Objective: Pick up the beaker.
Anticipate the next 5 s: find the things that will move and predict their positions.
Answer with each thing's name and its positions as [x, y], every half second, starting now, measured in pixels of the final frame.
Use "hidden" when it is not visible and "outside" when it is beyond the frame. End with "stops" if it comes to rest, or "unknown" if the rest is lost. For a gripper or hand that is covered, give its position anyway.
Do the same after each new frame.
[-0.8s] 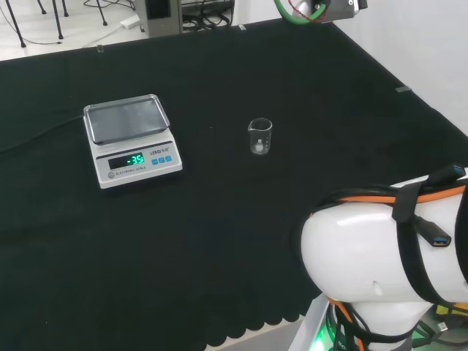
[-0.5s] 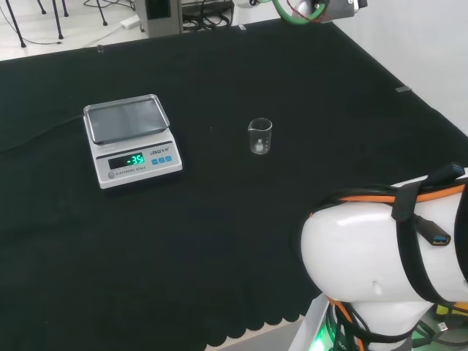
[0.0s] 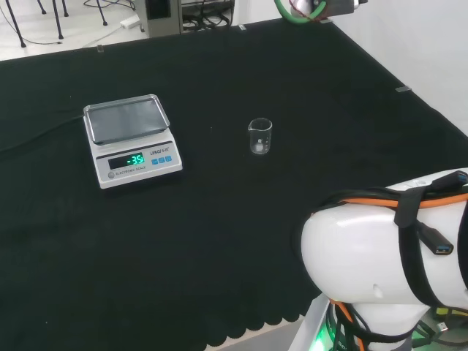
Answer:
robot's hand: outside outside [228, 24] [235, 55] [234, 93] [233, 101] [223, 108] [243, 118] [252, 120] [246, 126] [245, 136]

